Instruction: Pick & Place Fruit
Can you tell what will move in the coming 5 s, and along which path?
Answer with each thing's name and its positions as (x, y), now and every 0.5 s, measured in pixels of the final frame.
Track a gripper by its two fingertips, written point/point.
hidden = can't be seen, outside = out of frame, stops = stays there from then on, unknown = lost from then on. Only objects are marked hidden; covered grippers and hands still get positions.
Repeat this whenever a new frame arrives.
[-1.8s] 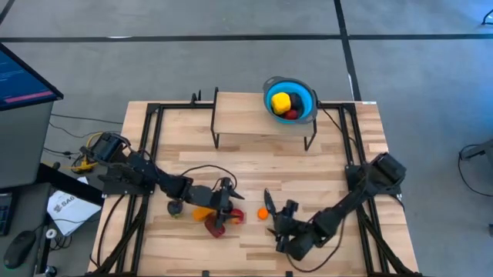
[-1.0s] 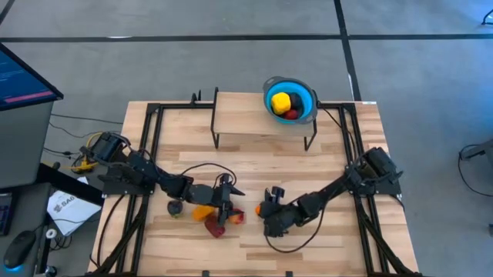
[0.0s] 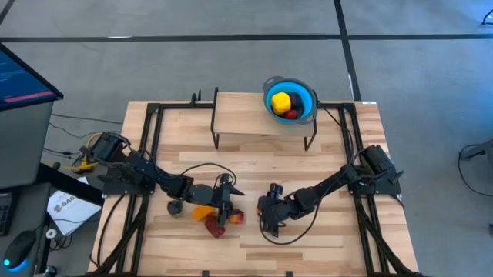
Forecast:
small orange: (261, 211) (261, 183) (261, 155) (260, 128) (291, 105) hidden (300, 110) stops
robot's left gripper: (245, 196)/(244, 212) (244, 196)/(244, 212) (242, 201)/(241, 218) (237, 201)/(236, 217) (237, 200)/(237, 216) (238, 200)/(237, 216) (239, 200)/(238, 216) (235, 208)/(231, 225) (238, 208)/(242, 223) (236, 206)/(244, 218) (231, 205)/(237, 218)
robot's right gripper: (257, 214)/(260, 203) (262, 220)/(262, 213) (261, 199)/(258, 194) (255, 129)/(257, 123) (296, 99)/(304, 96) (296, 99)/(306, 95) (280, 119)/(288, 111) (252, 192)/(257, 183) (264, 203)/(269, 198) (274, 200)/(279, 195) (273, 200)/(278, 195)

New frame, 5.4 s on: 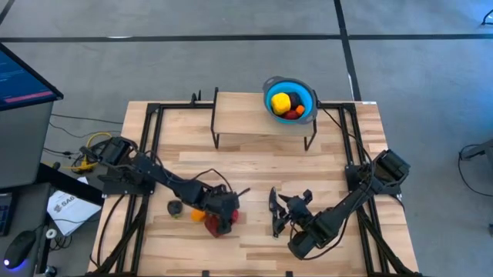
red-yellow apple: (232, 215) (233, 217) (233, 217) (231, 216) (234, 215) (237, 215) (238, 218) (240, 220) (249, 228) (264, 205) (289, 132)
robot's left gripper: (232, 207)/(234, 222) (236, 208)/(233, 225) (238, 210)/(231, 229) (237, 208)/(232, 225) (236, 212)/(233, 224) (239, 213)/(237, 224) (241, 215)/(238, 226) (243, 215)/(240, 227) (250, 206)/(244, 223) (250, 189)/(246, 208) (251, 195)/(246, 213)
robot's right gripper: (273, 200)/(278, 196) (273, 200)/(277, 196) (272, 201)/(277, 197) (272, 201)/(277, 197) (271, 206)/(275, 201) (248, 234)/(248, 218) (239, 228)/(239, 212) (238, 225)/(237, 212) (243, 233)/(245, 220) (261, 223)/(266, 208) (282, 132)/(292, 124)

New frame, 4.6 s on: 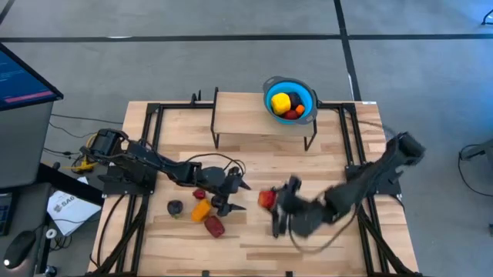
red-yellow apple: (267, 199) (294, 115) (298, 102) stops
mangosteen with green cap: (175, 208) (175, 208) (175, 208) (175, 208) (175, 208) (175, 208) (175, 208) hidden hidden hidden (190, 212)
robot's left gripper: (250, 190)/(246, 209) (251, 195)/(246, 213) (251, 195)/(246, 213) (251, 195)/(246, 213) (251, 196)/(246, 214) (247, 186)/(243, 205) (217, 183)/(213, 202) (196, 195)/(194, 214) (178, 200)/(182, 216) (169, 203)/(177, 216) (190, 213)/(196, 222)
robot's right gripper: (263, 207)/(268, 193) (288, 122)/(299, 115) (295, 106)/(306, 102) (293, 107)/(305, 102) (292, 105)/(308, 97) (287, 122)/(302, 110) (258, 202)/(267, 186) (246, 225)/(251, 209) (230, 211)/(234, 196) (230, 212)/(233, 197) (231, 223)/(231, 206)

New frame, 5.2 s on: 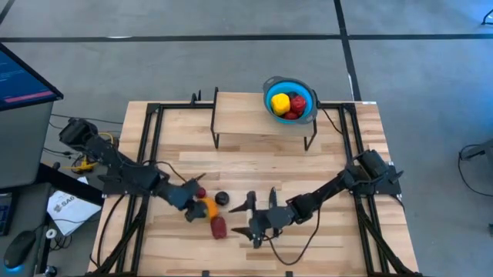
mangosteen with green cap: (200, 208) (208, 192) (221, 182) (224, 185) (239, 197) (271, 162) (287, 121) (289, 102) (290, 86) stops
robot's left gripper: (200, 208)/(205, 216) (210, 193)/(213, 200) (225, 182)/(226, 189) (229, 181)/(229, 188) (231, 173)/(229, 187) (231, 175)/(228, 194) (229, 175)/(228, 195) (229, 175)/(228, 194) (229, 175)/(228, 195) (229, 176)/(227, 197) (228, 188)/(225, 208)
robot's right gripper: (230, 227)/(228, 211) (223, 206)/(225, 185) (219, 194)/(224, 174) (219, 189)/(223, 173) (228, 208)/(231, 194) (268, 177)/(275, 166) (286, 99)/(296, 96) (288, 90)/(298, 88) (284, 91)/(297, 89) (288, 89)/(303, 83) (264, 168)/(275, 152)

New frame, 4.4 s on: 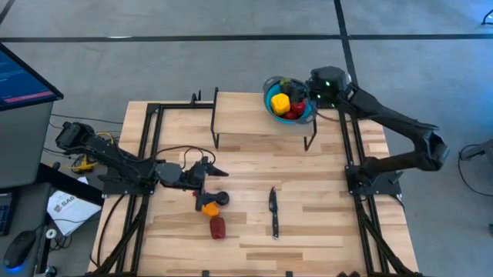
dark purple plum: (222, 199) (222, 199) (222, 199) (222, 199) (228, 200) (238, 199) (243, 191) (242, 191) (244, 196) (255, 195) (276, 157)
robot's left gripper: (229, 176)/(228, 196) (229, 182)/(227, 203) (227, 190)/(227, 207) (224, 189)/(227, 203) (228, 194)/(230, 203) (243, 194)/(243, 201) (245, 184)/(246, 191) (246, 183)/(246, 191) (246, 184)/(245, 196) (247, 177)/(244, 192) (239, 187)/(237, 203)
robot's right gripper: (288, 87)/(303, 83) (269, 152)/(280, 136) (245, 203)/(254, 190) (244, 203)/(253, 191) (243, 205)/(251, 191) (256, 213)/(266, 198) (242, 203)/(253, 190) (236, 197)/(248, 184) (233, 198)/(240, 188) (250, 208)/(256, 198) (270, 157)/(279, 149)

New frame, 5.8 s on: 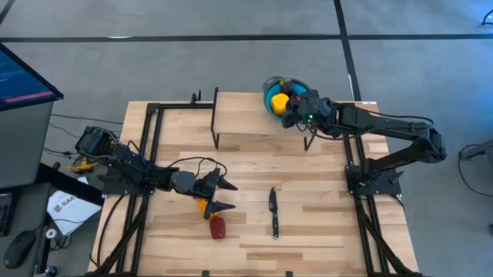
small red fruit: (200, 193) (200, 193) (200, 193) (200, 193) (200, 193) (206, 189) (213, 184) (221, 179) (222, 185) (220, 192) (220, 195)
robot's left gripper: (238, 190)/(236, 206) (238, 190)/(236, 206) (238, 191)/(236, 207) (224, 191)/(220, 209) (193, 181)/(198, 195) (199, 185)/(204, 197) (204, 187)/(207, 193) (225, 173)/(227, 178) (224, 190)/(224, 195) (223, 194)/(223, 199) (224, 193)/(223, 200)
robot's right gripper: (286, 107)/(298, 103) (288, 108)/(301, 104) (287, 107)/(304, 101) (260, 160)/(272, 147) (241, 191)/(251, 179) (239, 191)/(250, 179) (239, 193)/(249, 181) (231, 196)/(241, 183) (223, 203)/(226, 186) (220, 206)/(217, 190) (217, 203)/(215, 190)

